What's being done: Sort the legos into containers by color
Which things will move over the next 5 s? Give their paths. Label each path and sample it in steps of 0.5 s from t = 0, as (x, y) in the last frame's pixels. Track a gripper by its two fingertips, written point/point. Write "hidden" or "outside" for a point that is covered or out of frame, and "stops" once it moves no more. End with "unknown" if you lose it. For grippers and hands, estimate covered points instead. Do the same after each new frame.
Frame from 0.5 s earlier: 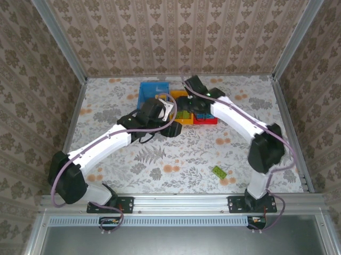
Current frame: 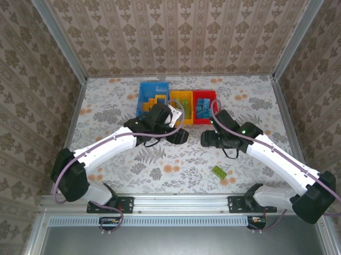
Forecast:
green lego brick: (219, 172) (219, 172) (220, 173) (216, 168) (198, 143) (190, 127) (184, 114) (180, 106) stops
robot's left gripper: (176, 130)/(186, 136) (171, 138)/(182, 143) (162, 139)/(173, 144) (160, 139)/(172, 143) (151, 131)/(164, 135) (144, 123)/(158, 125) (143, 121)/(156, 122) (133, 116)/(146, 114) (110, 127)/(128, 120) (90, 141)/(110, 137) (95, 132)/(114, 129)
robot's right gripper: (205, 140)/(219, 141) (208, 163)/(225, 161) (210, 173)/(225, 168) (217, 174)/(225, 172) (200, 149)/(206, 148) (181, 110)/(186, 110) (178, 100)/(188, 100) (182, 102)/(195, 99) (214, 131)/(234, 130) (238, 134)/(259, 137) (238, 121)/(258, 125)

